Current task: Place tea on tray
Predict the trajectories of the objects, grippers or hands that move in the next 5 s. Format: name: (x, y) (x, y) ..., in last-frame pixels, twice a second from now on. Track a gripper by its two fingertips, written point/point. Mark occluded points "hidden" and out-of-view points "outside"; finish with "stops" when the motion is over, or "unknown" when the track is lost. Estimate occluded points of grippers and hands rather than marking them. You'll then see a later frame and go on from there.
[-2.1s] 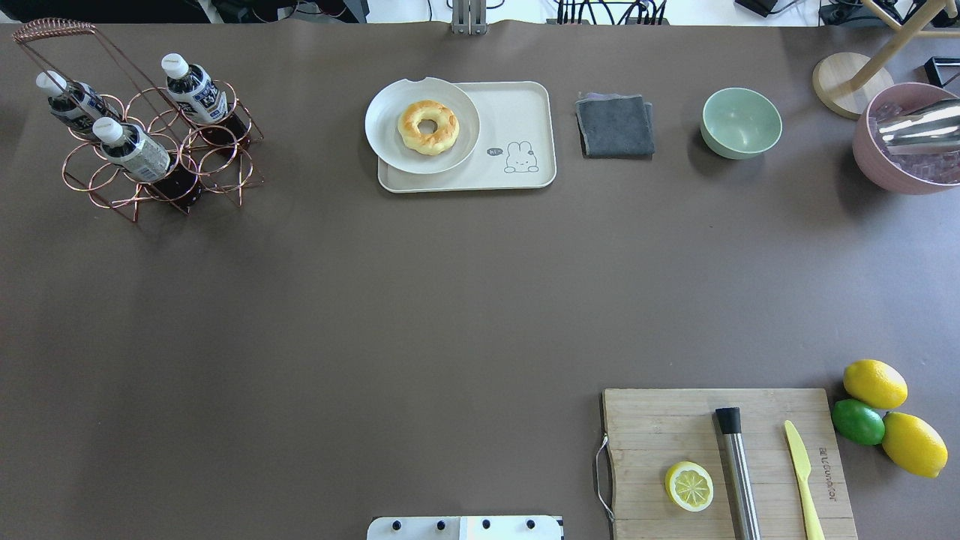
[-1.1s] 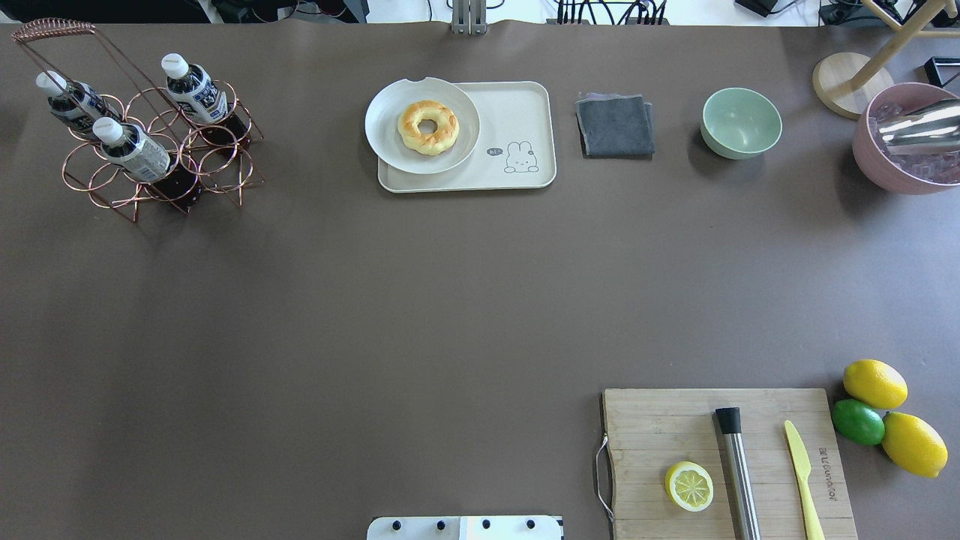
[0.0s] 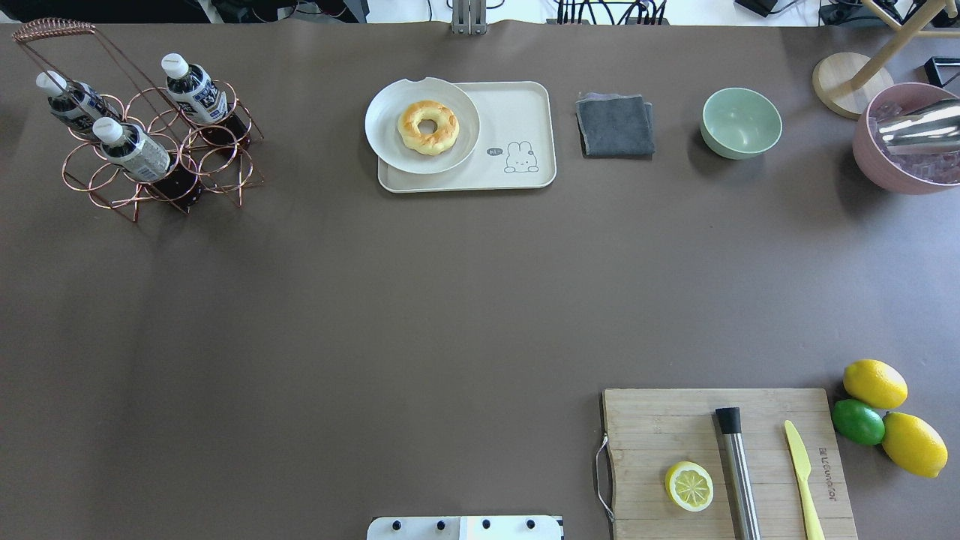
robot's left gripper: outside outside outside outside outside outside outside/(44, 100) (18, 91)/(79, 102) (27, 119)/(96, 128) (41, 126)/(107, 135) (58, 119)/(116, 129)

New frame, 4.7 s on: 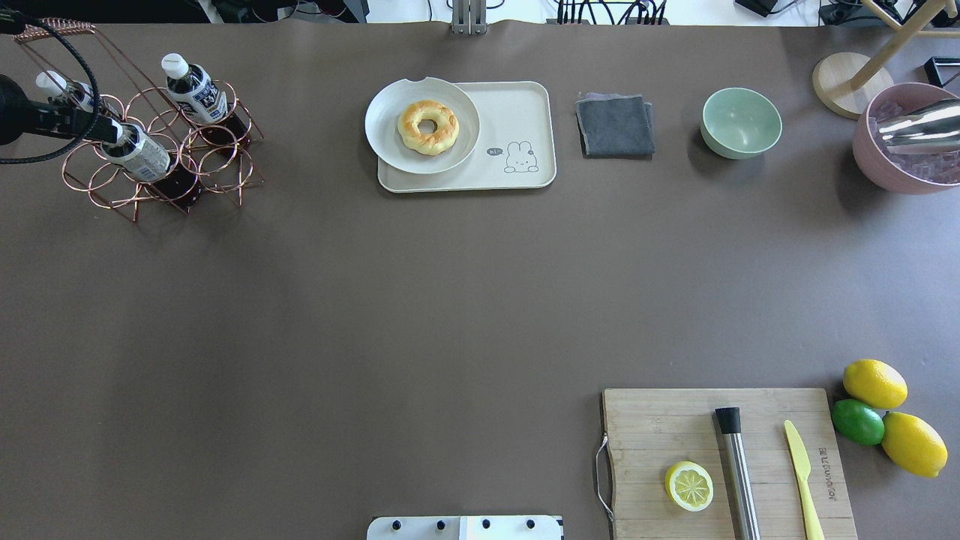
tea bottle with white cap: (151, 164) (151, 164) (151, 164) (151, 164) (151, 164) (151, 164) (147, 159) (137, 145) (125, 128) (112, 109) (212, 135)
robot's left gripper: (49, 123)/(112, 132) (61, 120)/(118, 130) (74, 124)/(121, 133) (82, 127)/(122, 135) (93, 128)/(128, 135) (97, 128)/(129, 134) (97, 126)/(120, 130) (80, 98)/(104, 101) (15, 44)/(44, 50) (15, 38)/(45, 44) (142, 81)/(170, 85)

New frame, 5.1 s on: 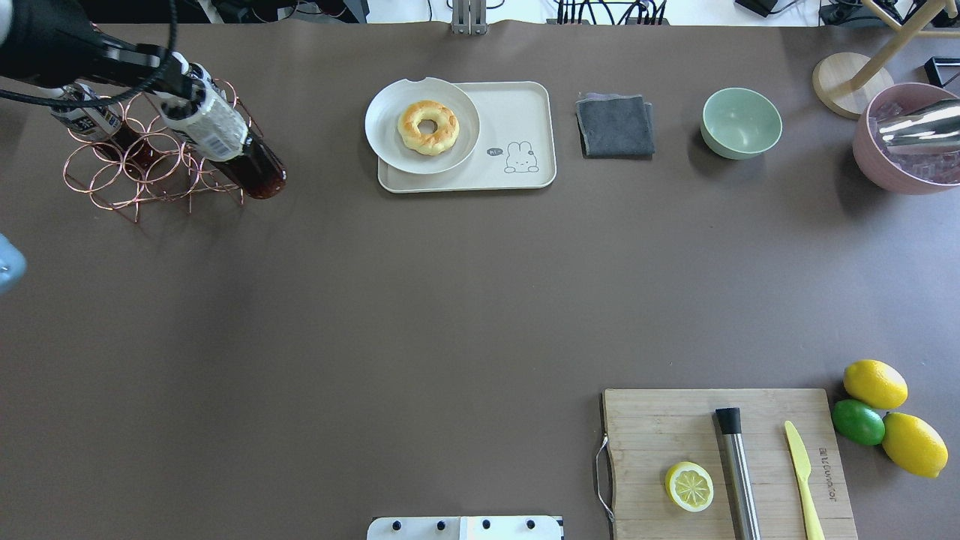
tea bottle with white cap: (223, 138) (374, 190) (450, 251) (470, 273) (478, 284) stops
robot's left gripper: (161, 84)/(188, 89) (345, 144)/(373, 152) (438, 216)/(464, 223) (460, 246)/(485, 254) (459, 256)/(483, 263) (451, 255)/(486, 266) (437, 248)/(503, 267) (394, 171)/(460, 190) (234, 59)/(301, 82) outside outside
robot's right gripper: outside outside outside outside outside outside outside outside outside outside (901, 101)/outside

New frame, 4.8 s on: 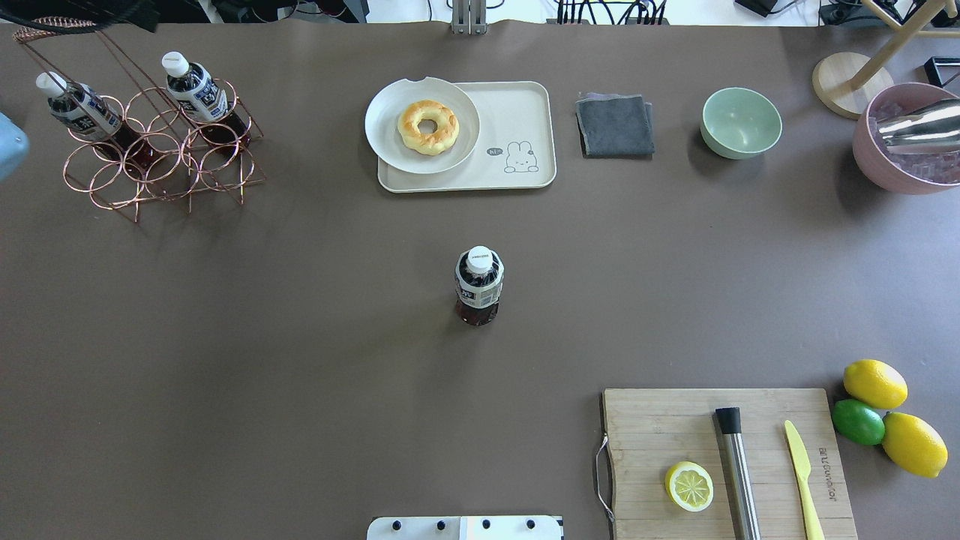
tea bottle with white cap: (478, 287) (478, 287) (478, 287) (478, 287) (478, 287) (478, 287) (478, 287) (478, 287) (478, 287) (483, 272) (492, 242)
robot's right gripper: outside (788, 90)/(847, 98) (647, 102)/(711, 109) (534, 168)/(603, 172) (470, 231)/(545, 227) (447, 265)/(519, 259) (440, 257)/(508, 251) (449, 257)/(503, 253) (456, 263)/(503, 259) (464, 263)/(493, 260) (471, 240)/(496, 238)

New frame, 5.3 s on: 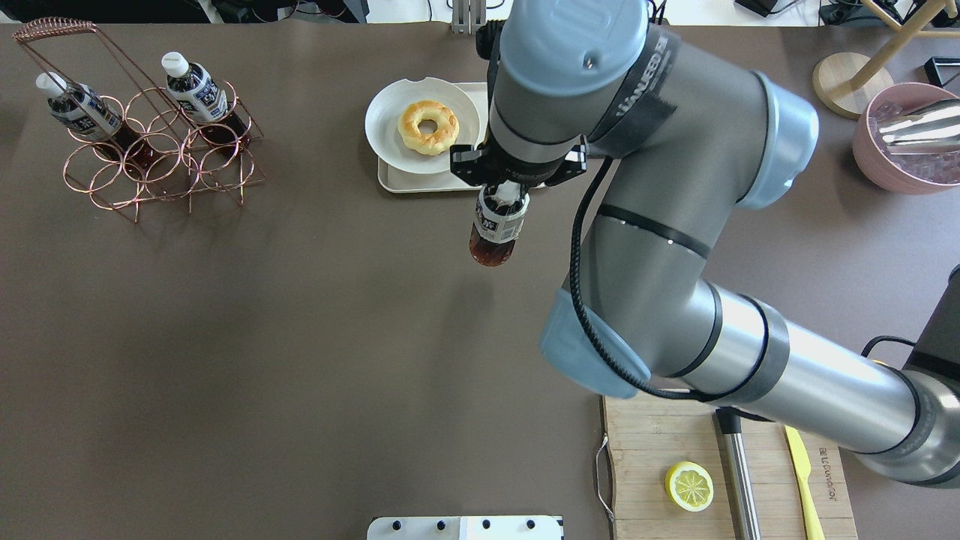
tea bottle with white cap: (498, 222) (519, 138) (501, 75) (515, 60) (522, 74) (527, 85) (525, 92) stops
robot's right gripper: (491, 188)/(517, 188) (513, 86)/(538, 87) (496, 25)/(518, 27) (510, 9)/(532, 9) (520, 41)/(542, 40) (519, 45)/(540, 44) (519, 52)/(540, 51) (509, 55)/(548, 53) (498, 10)/(563, 13) outside (793, 40)/(874, 36)

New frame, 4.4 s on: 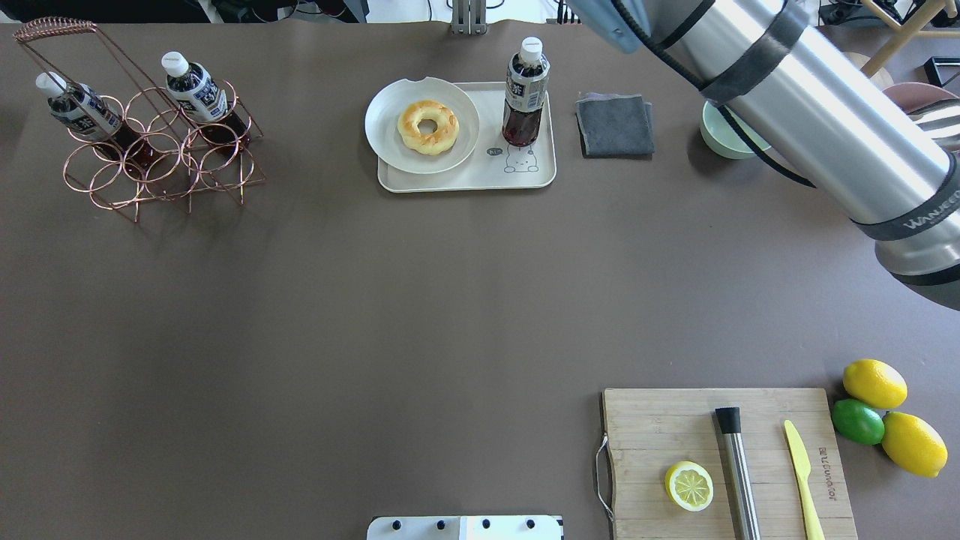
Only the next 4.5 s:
robot's right gripper: outside (746, 17)/(826, 17) outside outside outside outside outside stops

